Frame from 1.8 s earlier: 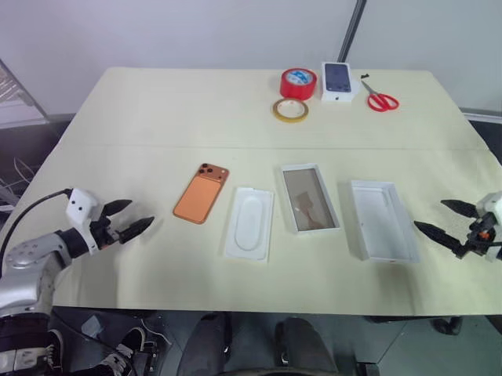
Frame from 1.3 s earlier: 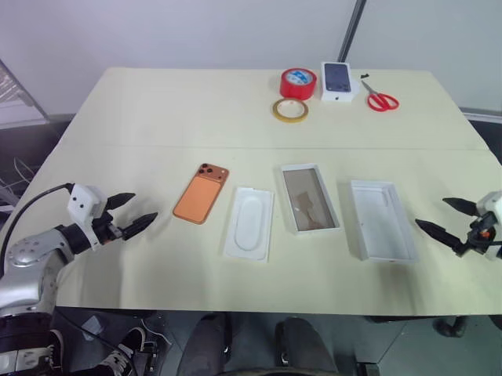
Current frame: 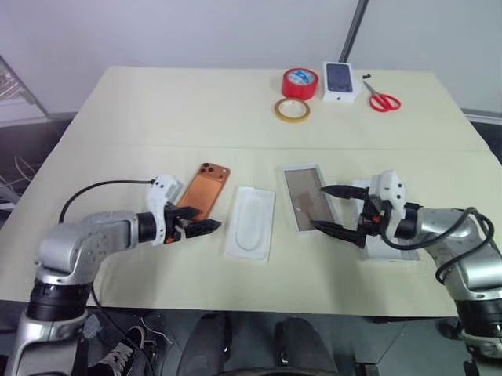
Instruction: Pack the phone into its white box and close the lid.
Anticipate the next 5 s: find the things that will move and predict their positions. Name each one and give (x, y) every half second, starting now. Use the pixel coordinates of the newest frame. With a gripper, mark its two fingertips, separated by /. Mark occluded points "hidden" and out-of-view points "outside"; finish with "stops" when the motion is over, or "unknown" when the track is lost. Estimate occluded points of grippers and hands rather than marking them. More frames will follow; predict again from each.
white insert tray: (250, 223) (252, 224) (255, 225) (248, 201) (244, 177) (254, 169) (278, 185) (280, 192) (281, 196) stops
white box base with brown interior: (311, 198) (312, 199) (315, 201) (318, 200) (306, 197) (285, 196) (282, 197) stops
left gripper: (202, 211)/(222, 224) (242, 230)/(251, 232) (235, 231)/(240, 229) (230, 209)/(234, 207) (228, 187)/(231, 185) (237, 179)/(240, 177) (255, 190)/(259, 189) (230, 182)/(240, 186) (207, 178)/(222, 185) (197, 179)/(212, 185) (184, 180)/(194, 182)
right gripper: (319, 189)/(310, 222) (318, 190)/(306, 222) (318, 187)/(306, 219) (313, 213)/(307, 228) (295, 225)/(293, 230) (291, 214)/(288, 224) (320, 199)/(314, 212) (295, 201)/(292, 207) (279, 197)/(278, 198) (276, 187)/(275, 189) (270, 171)/(268, 172)

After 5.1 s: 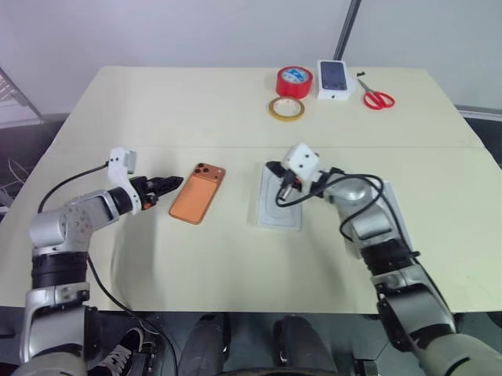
orange phone: (198, 193) (201, 193) (202, 191) (199, 192) (200, 193) (199, 186) (209, 183) (214, 179) (219, 179) (221, 181) (222, 184)
left gripper: (177, 179)/(184, 179) (187, 192)/(194, 189) (202, 200)/(213, 198) (200, 198)/(207, 196) (197, 203)/(202, 201) (199, 200)/(204, 198) (211, 197)/(216, 195) (215, 193)/(220, 191) (220, 194)/(225, 192) (222, 196)/(227, 194) (224, 199)/(229, 197)
right gripper: (267, 163)/(265, 164) (217, 196)/(217, 198) (217, 198)/(217, 201) (215, 199)/(215, 201) (217, 197)/(215, 201) (216, 188)/(210, 206) (270, 213)/(266, 233) (280, 221)/(278, 230) (277, 224)/(276, 230) stops

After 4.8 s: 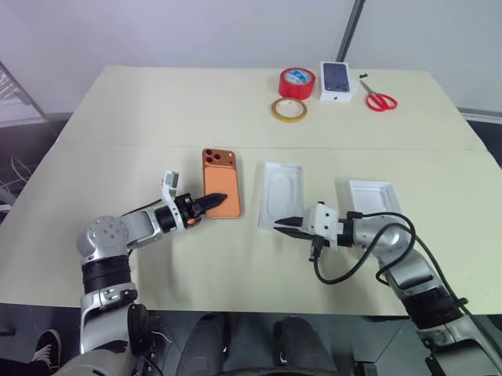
orange phone: (221, 183) (224, 185) (227, 188) (227, 188) (228, 189) (230, 191) (232, 194) (239, 190) (253, 189) (268, 203) (269, 207)
white insert tray: (282, 195) (282, 195) (282, 196) (282, 196) (282, 196) (282, 196) (283, 196) (276, 201) (266, 208) stops
white box base with brown interior: (282, 197) (282, 197) (282, 197) (282, 197) (282, 197) (282, 197) (283, 198) (276, 203) (266, 209) stops
left gripper: (223, 198)/(227, 196) (226, 200)/(230, 198) (228, 202)/(233, 200) (229, 203)/(234, 201) (229, 204)/(234, 201) (231, 207)/(235, 204) (233, 210)/(238, 207) (240, 206)/(245, 204) (255, 203)/(261, 201) (272, 213)/(279, 211) (263, 213)/(270, 212)
right gripper: (275, 222)/(274, 228) (276, 220)/(274, 227) (277, 219)/(274, 226) (279, 213)/(274, 237) (279, 218)/(276, 238) (277, 220)/(275, 236) (276, 224)/(275, 231) (269, 231)/(268, 236) (270, 228)/(267, 241) (299, 202)/(291, 229) (305, 196)/(297, 219)

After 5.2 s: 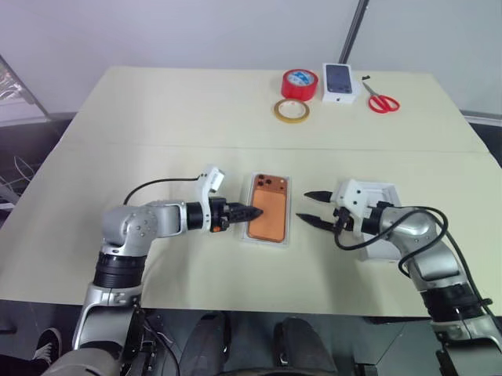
orange phone: (267, 208) (266, 208) (301, 206) (334, 213) (342, 215) (340, 214) (341, 214) (340, 214) (340, 214) (338, 213) (333, 211)
white insert tray: (267, 208) (266, 208) (301, 207) (334, 214) (342, 215) (341, 215) (341, 215) (340, 215) (340, 215) (338, 214) (334, 212)
white box base with brown interior: (267, 210) (266, 210) (302, 209) (335, 215) (343, 217) (342, 216) (342, 216) (340, 215) (340, 215) (338, 214) (335, 212)
white box lid with phone picture: (381, 222) (380, 221) (391, 226) (407, 229) (412, 230) (420, 230) (425, 230) (421, 229) (418, 228) (412, 220) (374, 152)
left gripper: (256, 211)/(264, 211) (233, 196)/(235, 196) (275, 209)/(278, 210) (308, 214)/(311, 214) (314, 211)/(316, 211) (280, 197)/(286, 203) (240, 182)/(249, 205) (225, 186)/(234, 220) (228, 195)/(233, 232) (229, 200)/(233, 238) (231, 193)/(238, 230)
right gripper: (304, 194)/(296, 214) (301, 201)/(301, 203) (321, 198)/(321, 200) (354, 211)/(354, 213) (363, 213)/(363, 215) (381, 208)/(375, 218) (405, 213)/(383, 230) (414, 225)/(388, 237) (402, 232)/(391, 233) (393, 226)/(389, 223) (363, 148)/(359, 149)

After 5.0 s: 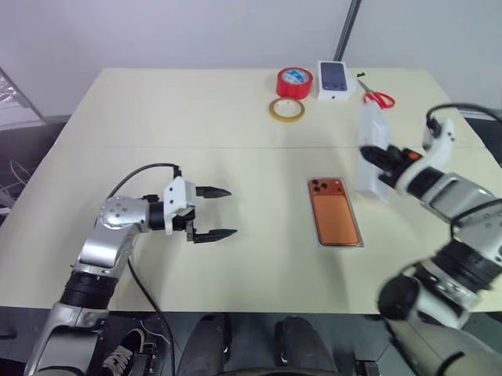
orange phone: (333, 211) (333, 211) (335, 212) (343, 214) (347, 214) (348, 214) hidden hidden hidden hidden hidden
white box base with brown interior: (335, 212) (334, 212) (336, 214) (343, 215) (347, 215) (348, 215) (349, 215) (349, 216) (348, 216) hidden hidden
white box lid with phone picture: (374, 152) (301, 192) (306, 209) (328, 208) (336, 213) (338, 218) (345, 214) (349, 212) (347, 213) (347, 214) (343, 214)
left gripper: (231, 193)/(238, 230) (244, 182)/(256, 216) (287, 210)/(289, 211) (312, 210)/(314, 211) (315, 209)/(318, 209) (309, 213)/(311, 214) (313, 209)/(316, 209) (318, 204)/(320, 204) (322, 199)/(325, 200) (332, 182)/(337, 187) (288, 166)/(302, 189)
right gripper: (363, 148)/(359, 149) (297, 192)/(293, 190) (302, 201)/(299, 200) (343, 188)/(340, 187) (356, 188)/(354, 188) (353, 192)/(351, 193) (362, 192)/(360, 193) (366, 193)/(364, 194) (362, 200)/(361, 202) (354, 202)/(349, 207) (359, 186)/(339, 205)

